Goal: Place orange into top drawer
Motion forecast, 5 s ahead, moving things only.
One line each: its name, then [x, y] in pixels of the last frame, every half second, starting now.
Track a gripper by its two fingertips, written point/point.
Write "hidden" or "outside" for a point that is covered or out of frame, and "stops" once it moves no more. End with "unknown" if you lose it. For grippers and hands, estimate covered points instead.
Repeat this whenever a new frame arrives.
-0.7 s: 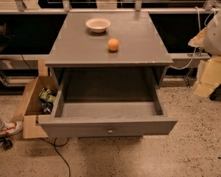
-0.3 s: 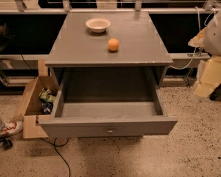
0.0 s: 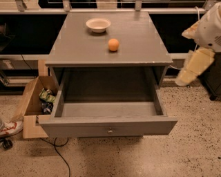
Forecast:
orange: [113, 45] [113, 45] [113, 45] [113, 45] [113, 45] [113, 45] [113, 45] [113, 45] [111, 46] [114, 46] [128, 41]
robot gripper: [178, 82]/[183, 34] [156, 54]/[171, 20] [147, 45]/[164, 17] [139, 46]/[156, 21] [126, 46]/[145, 26] [114, 47]/[135, 30] [107, 47]/[127, 31] [103, 47]/[120, 33] [103, 46]/[112, 38] [107, 44]/[111, 40] [120, 40]/[124, 34]

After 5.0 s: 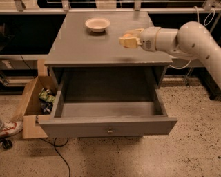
orange: [128, 41] [133, 39] [137, 42] [138, 50] [136, 66] [134, 82] [130, 87] [124, 87] [119, 89] [116, 92] [118, 96]
robot gripper: [120, 40]/[124, 34] [125, 40]/[129, 32] [128, 43]/[132, 34] [130, 51]/[134, 42] [128, 67]/[132, 59] [126, 83]/[130, 76] [122, 88]/[126, 81] [116, 87]/[121, 81] [111, 89]/[116, 84] [109, 92]/[113, 87] [107, 96]/[117, 86]

